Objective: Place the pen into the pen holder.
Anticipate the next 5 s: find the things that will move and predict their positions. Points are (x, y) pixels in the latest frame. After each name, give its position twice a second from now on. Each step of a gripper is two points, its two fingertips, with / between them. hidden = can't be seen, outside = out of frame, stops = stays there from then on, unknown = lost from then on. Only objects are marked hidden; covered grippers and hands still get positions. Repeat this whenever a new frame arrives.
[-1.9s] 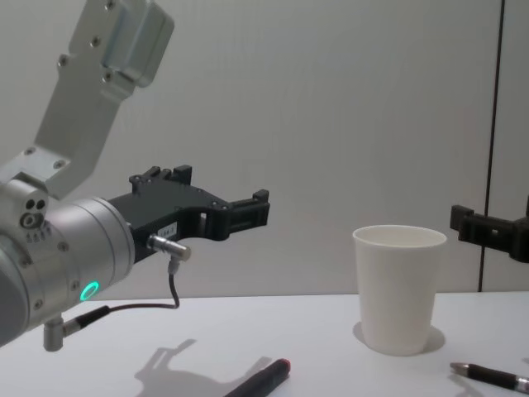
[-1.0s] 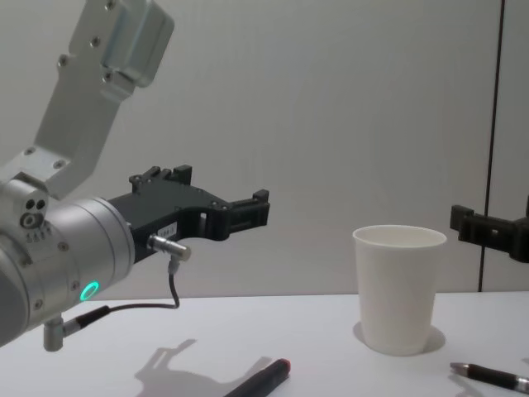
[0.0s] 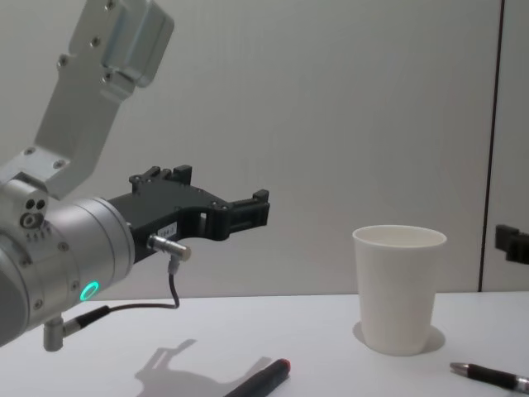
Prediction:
black pen with silver tip: (521, 384) (521, 384) (521, 384) (521, 384) (521, 384) (521, 384) (521, 384) (521, 384) (521, 384) (517, 382) (511, 374)
right gripper: (503, 236)/(527, 227) (514, 277)/(527, 264) (524, 320)/(527, 302) (523, 356)/(527, 334) (506, 372)/(527, 347) (493, 387)/(527, 359) (488, 387)/(527, 359) (488, 386)/(527, 361) (487, 383)/(520, 365) (486, 372)/(504, 363) (481, 362)/(495, 355)

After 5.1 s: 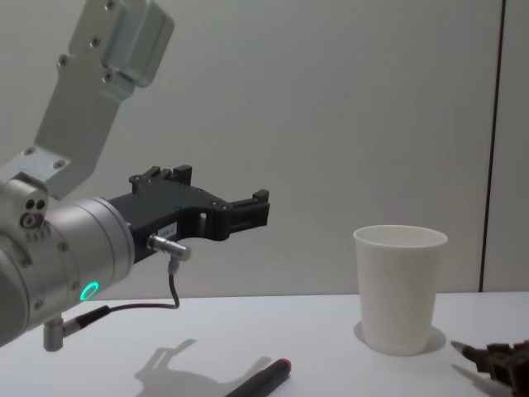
black pen with silver tip: (510, 372) (494, 311) (488, 226) (476, 173) (458, 134) (420, 156) (387, 182) (368, 226) (373, 259) stops
right gripper: (479, 361)/(494, 353) (467, 297)/(482, 291) (462, 204)/(478, 200) (449, 143)/(464, 139) (431, 99)/(446, 95) (393, 124)/(409, 119) (364, 146)/(380, 140) (349, 155)/(373, 149) (338, 158)/(384, 146) (354, 148)/(411, 136) (383, 148)/(447, 138)

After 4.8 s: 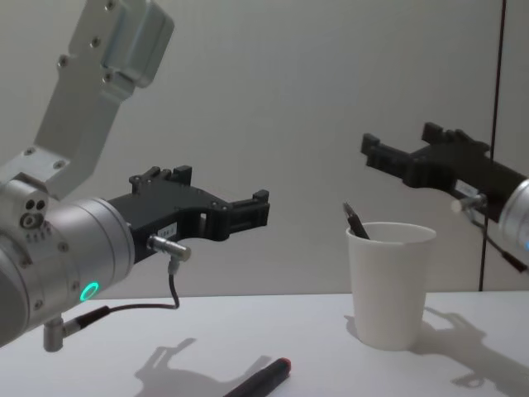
left gripper: (185, 175)/(262, 199) (185, 175)/(262, 199) (185, 175)/(262, 199) (185, 175)/(262, 199) (185, 175)/(262, 199) (186, 175)/(263, 200) (189, 183)/(265, 207) (186, 223)/(265, 250) (183, 271)/(263, 301) (187, 332)/(270, 370) (178, 379)/(261, 395)
right gripper: (368, 143)/(430, 132) (406, 156)/(473, 146) (422, 172)/(491, 162) (440, 192)/(512, 182) (456, 213)/(527, 203) stops

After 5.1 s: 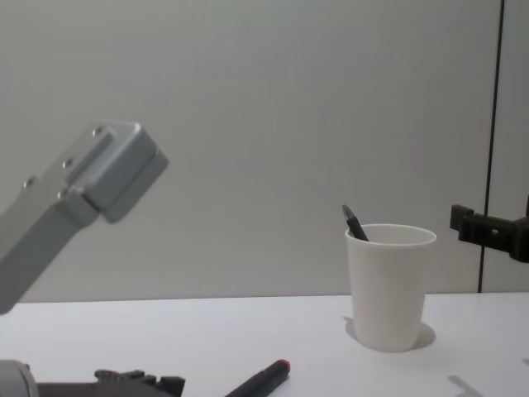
black marker with red tip: (245, 392) (245, 392) (245, 392) (245, 392) (245, 392) (246, 392) (243, 382) (238, 301) (269, 238) (311, 178) (353, 173)
left gripper: (175, 388)/(259, 395) (165, 395)/(249, 395) (162, 395)/(246, 395) (168, 395)/(243, 395) (190, 395)/(229, 395) (203, 395)/(217, 395) (198, 395)/(213, 395) (194, 326)/(213, 334) (225, 264)/(246, 273) (264, 205)/(286, 213) (300, 202)/(322, 211)

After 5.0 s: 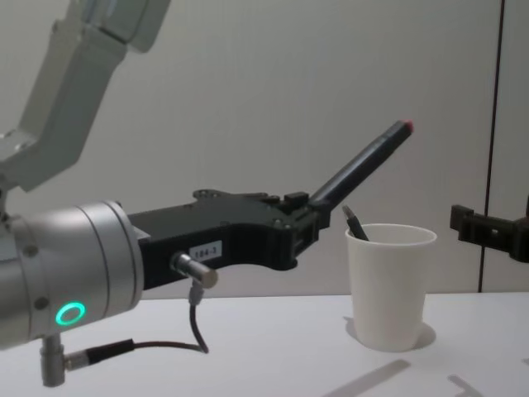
black marker with red tip: (353, 173) (376, 171) (394, 171) (412, 170) (427, 169) stops
left gripper: (300, 202)/(322, 211) (321, 198)/(343, 209) (337, 198)/(360, 209) (353, 198)/(376, 209) (367, 198)/(390, 209) stops
right gripper: (458, 216)/(527, 206) (458, 216)/(527, 206) (461, 217)/(527, 208) (464, 218)/(527, 209) (473, 218)/(527, 213) (504, 210)/(527, 223) (504, 180)/(527, 219) (479, 149)/(519, 205) (446, 128)/(481, 198) (436, 124)/(472, 198) (427, 121)/(464, 198)

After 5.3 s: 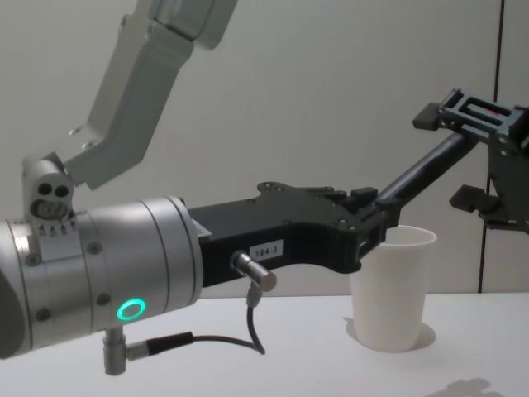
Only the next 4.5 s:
left gripper: (368, 198)/(392, 209) (368, 198)/(392, 209) (368, 198)/(392, 209) (368, 198)/(392, 209) (368, 198)/(392, 209) (368, 198)/(392, 209) (368, 198)/(392, 209) (368, 198)/(392, 209) (364, 196)/(401, 213) (350, 191)/(421, 221)
right gripper: (422, 118)/(459, 198) (416, 117)/(454, 195) (410, 117)/(448, 192) (404, 116)/(442, 191) (399, 114)/(436, 190) (398, 115)/(433, 187) (402, 126)/(428, 178) (409, 140)/(424, 167) stops

